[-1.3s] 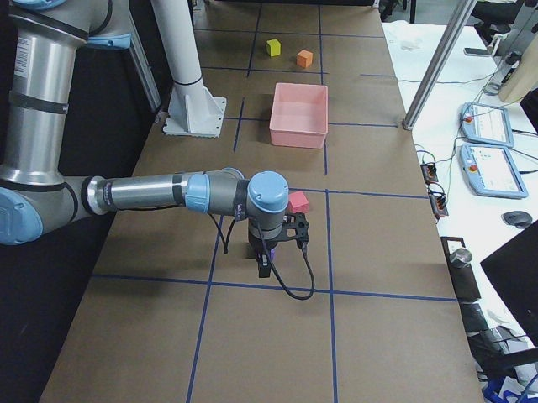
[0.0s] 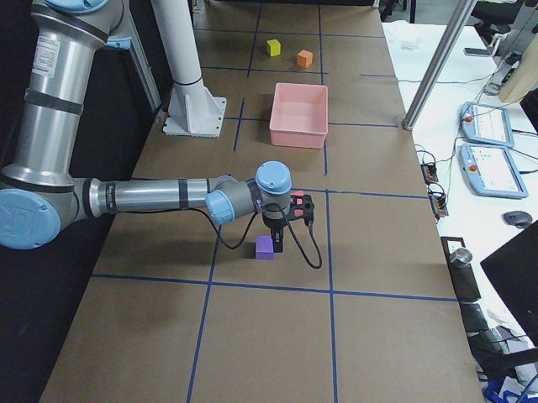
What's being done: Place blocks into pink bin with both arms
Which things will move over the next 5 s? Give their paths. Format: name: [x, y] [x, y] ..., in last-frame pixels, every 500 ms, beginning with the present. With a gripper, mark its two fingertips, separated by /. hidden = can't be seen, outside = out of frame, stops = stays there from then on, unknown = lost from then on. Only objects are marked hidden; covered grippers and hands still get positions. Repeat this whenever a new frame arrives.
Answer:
purple block: [265, 248] [265, 249] [265, 249] [266, 250] [273, 226] [280, 202] [294, 142] [293, 128] [287, 132] stops
robot's right gripper: [276, 223]/[278, 248] [274, 225]/[275, 249] [269, 231]/[271, 254] [263, 240]/[265, 262] [264, 239]/[266, 255] [278, 197]/[280, 210] [296, 134]/[296, 146] [296, 102]/[294, 113] [301, 101]/[298, 115] [312, 114]/[313, 129] [318, 142]/[325, 160]

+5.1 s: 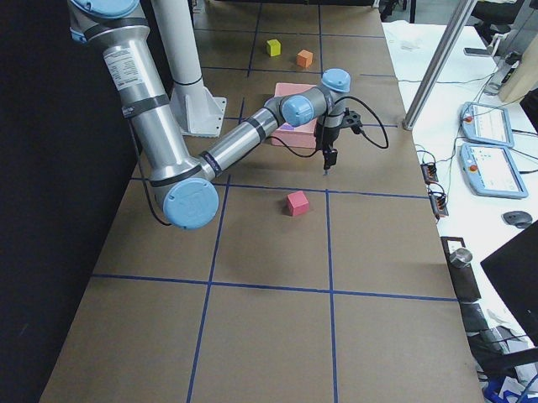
orange block: [304, 59] [304, 59] [304, 59] [304, 59] [304, 59] [305, 60] [310, 60] [313, 61] [299, 78] [294, 90] [289, 102]
robot's left gripper: outside/[304, 5] [310, 26]/[300, 31] [312, 40]/[303, 46] [309, 48]/[301, 54] [305, 53]/[297, 59] [305, 57]/[299, 61] [311, 57]/[307, 61] [311, 58]/[309, 62] [297, 74]/[295, 80] [293, 75]/[291, 83] [293, 75]/[291, 83]
robot's right gripper: [318, 151]/[326, 169] [307, 191]/[319, 212] [292, 217]/[305, 240] [289, 219]/[303, 243] [289, 220]/[302, 244] [288, 221]/[301, 245] [287, 221]/[300, 246] [288, 218]/[300, 242] [294, 206]/[309, 228] [299, 189]/[311, 208] [298, 187]/[307, 205]

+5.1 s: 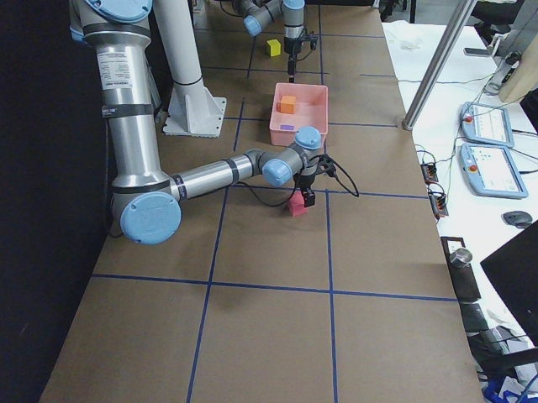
red block: [298, 203] [301, 192] [304, 180] [305, 163] [301, 134] [298, 106] [305, 112] [312, 125] stops
robot's left gripper: [293, 75]/[291, 83] [293, 75]/[291, 83] [295, 70]/[290, 79] [303, 54]/[294, 60] [300, 35]/[290, 41] [292, 28]/[280, 33] [286, 26]/[275, 31] [287, 30]/[276, 36] [284, 36]/[272, 40] [279, 41]/[267, 45] [276, 44]/[264, 48]
robot's right gripper: [297, 188]/[306, 206] [295, 196]/[302, 211] [300, 184]/[306, 196] [308, 151]/[312, 163] [309, 116]/[309, 127] [301, 95]/[299, 105] [301, 88]/[296, 102] [297, 92]/[294, 106] [296, 94]/[293, 109] [296, 98]/[293, 112] [295, 101]/[293, 115]

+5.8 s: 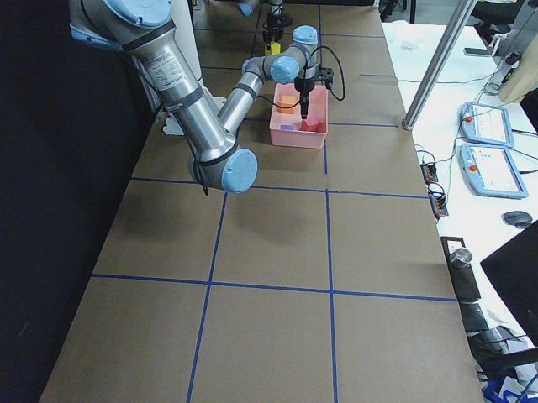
yellow block: [273, 50] [283, 49] [290, 58] [288, 85] [287, 112] stops
robot's left gripper: [274, 48]/[268, 50] [287, 43]/[281, 47] [292, 56]/[288, 61] [291, 78]/[289, 87] [294, 71]/[290, 82] [309, 47]/[302, 57] [315, 11]/[308, 19] outside/[292, 0] outside outside outside
robot's right gripper: [304, 103]/[304, 118] [313, 124]/[318, 140] [317, 155]/[327, 174] [308, 190]/[321, 211] [290, 211]/[302, 235] [268, 236]/[276, 263] [263, 247]/[269, 276] [268, 245]/[273, 274] stops

